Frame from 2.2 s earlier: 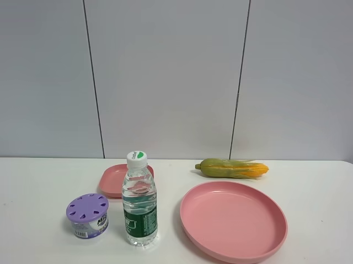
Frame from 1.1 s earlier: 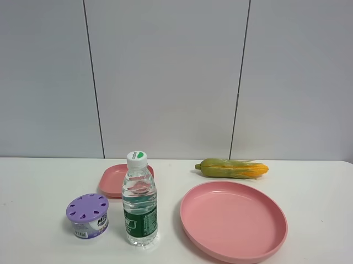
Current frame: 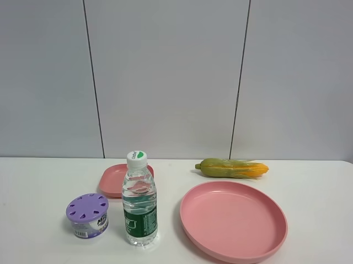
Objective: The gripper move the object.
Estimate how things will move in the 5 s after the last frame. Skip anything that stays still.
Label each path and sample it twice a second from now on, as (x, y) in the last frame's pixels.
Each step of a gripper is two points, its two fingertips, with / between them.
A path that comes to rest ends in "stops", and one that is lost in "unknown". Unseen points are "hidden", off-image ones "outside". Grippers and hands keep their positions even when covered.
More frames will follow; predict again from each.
black robot gripper: outside (52, 169)/(49, 167) (83, 177)/(78, 174) (91, 188)/(84, 184) (96, 199)/(86, 192) (103, 212)/(85, 199) (109, 223)/(84, 205) (110, 225)/(84, 206) (111, 223)/(85, 205) (112, 222)/(85, 204) (107, 220)/(84, 205)

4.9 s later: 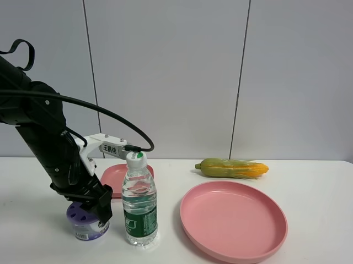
purple-lidded air freshener can: (88, 218) (86, 212) (78, 179) (50, 155) (37, 144) (82, 138) (154, 126) (205, 137) (218, 166) (225, 190) (228, 211)
black robot gripper: (107, 221)/(84, 206) (106, 213)/(82, 199) (98, 181)/(74, 168) (71, 158)/(47, 144) (58, 147)/(33, 132) (105, 140)/(76, 124) (182, 127)/(147, 111) (234, 140)/(199, 123) (243, 173)/(212, 153) (247, 199)/(219, 178) (249, 222)/(221, 199)

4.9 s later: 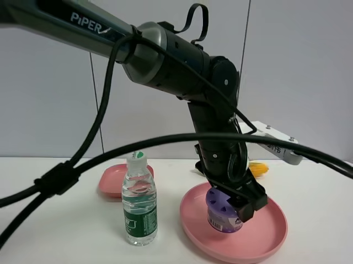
purple-lidded air freshener can: (227, 209) (230, 216) (232, 222) stops
black robot gripper: (248, 220)/(221, 197) (251, 228)/(224, 204) (260, 227)/(222, 200) (193, 163)/(153, 143) (125, 99)/(85, 86) (48, 75)/(4, 62) outside outside outside outside outside

